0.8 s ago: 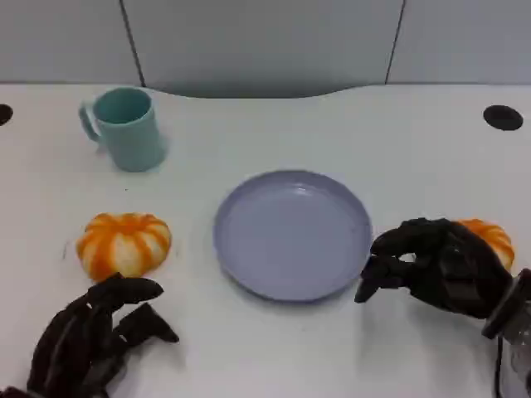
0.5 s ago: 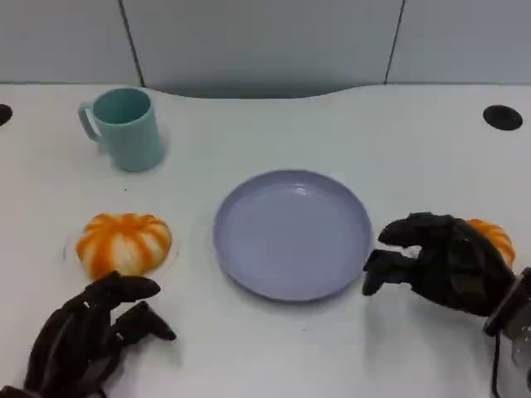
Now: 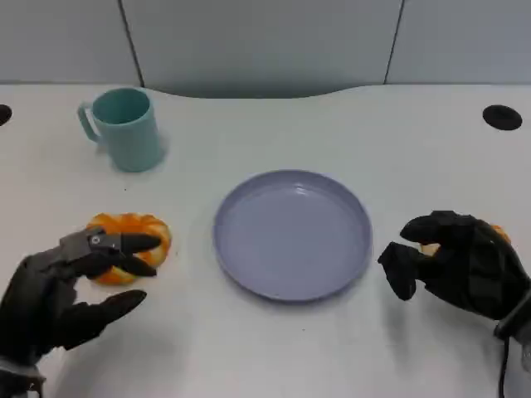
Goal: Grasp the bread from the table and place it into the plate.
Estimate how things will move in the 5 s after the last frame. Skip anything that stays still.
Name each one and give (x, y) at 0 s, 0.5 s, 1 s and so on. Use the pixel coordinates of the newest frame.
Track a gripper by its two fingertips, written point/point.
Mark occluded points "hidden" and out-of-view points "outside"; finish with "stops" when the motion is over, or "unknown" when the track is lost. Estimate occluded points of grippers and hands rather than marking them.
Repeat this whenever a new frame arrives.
orange striped round bread: (124, 246) (124, 246) (126, 245) (133, 241) (136, 240) (137, 197) (183, 158) (249, 175) (276, 187) (276, 183) (261, 188)
left gripper: (145, 294)/(160, 241) (135, 265)/(126, 177) (141, 260)/(109, 177) (162, 263)/(122, 200) (169, 257)/(137, 210) (160, 221)/(139, 174) (202, 188)/(184, 136) (261, 212)/(253, 154) (172, 203)/(254, 152) (27, 175)/(200, 137) (14, 235)/(112, 190)
right gripper: (406, 298)/(402, 234) (405, 303)/(406, 240) (399, 304)/(411, 245) (392, 305)/(418, 252) (390, 306)/(419, 253) (384, 299)/(410, 246) (382, 299)/(401, 241) (383, 303)/(397, 240) (378, 304)/(388, 240) (371, 303)/(376, 238) (369, 297)/(376, 234)

